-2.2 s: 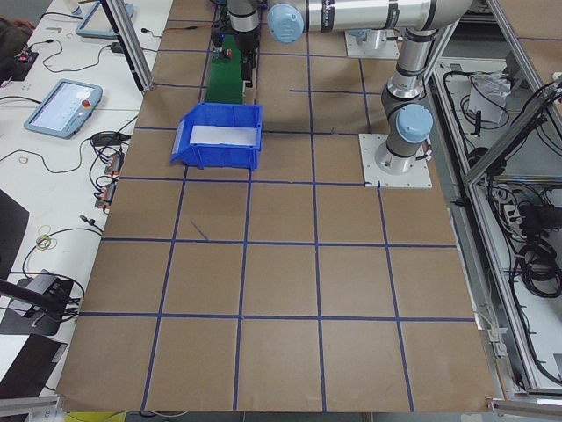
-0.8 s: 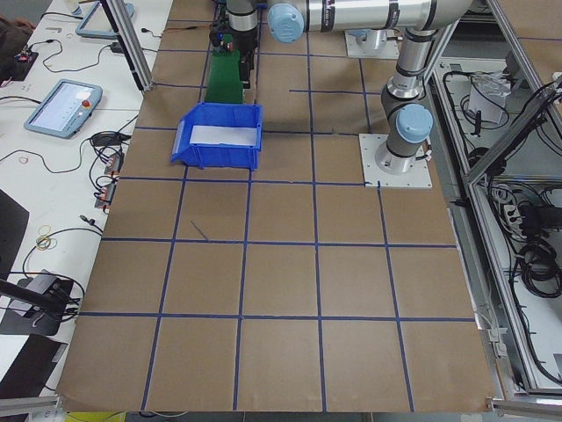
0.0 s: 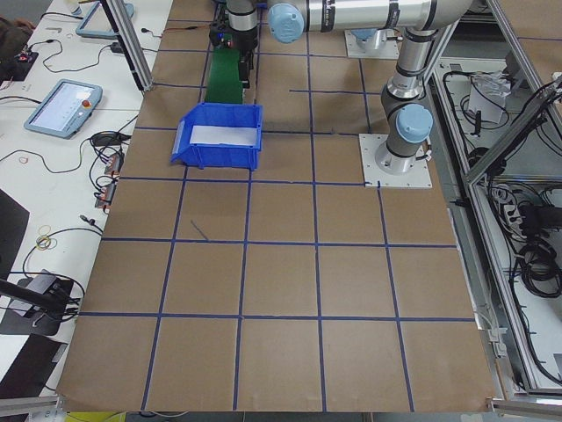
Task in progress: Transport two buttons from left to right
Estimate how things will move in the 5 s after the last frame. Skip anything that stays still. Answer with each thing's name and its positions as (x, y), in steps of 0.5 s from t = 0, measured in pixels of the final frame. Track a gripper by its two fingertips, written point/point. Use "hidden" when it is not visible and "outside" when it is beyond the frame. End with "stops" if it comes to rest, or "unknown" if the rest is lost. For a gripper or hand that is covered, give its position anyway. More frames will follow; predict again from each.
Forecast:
black push button with red cap: (227, 43) (227, 41) (227, 38) (227, 36) (228, 34) (228, 31) (228, 30) hidden hidden hidden hidden
robot's right gripper: outside outside outside (224, 12)/(227, 1) (226, 24)/(229, 13) (224, 32)/(227, 21) (223, 33)/(224, 26) (220, 25)/(221, 21) outside outside outside

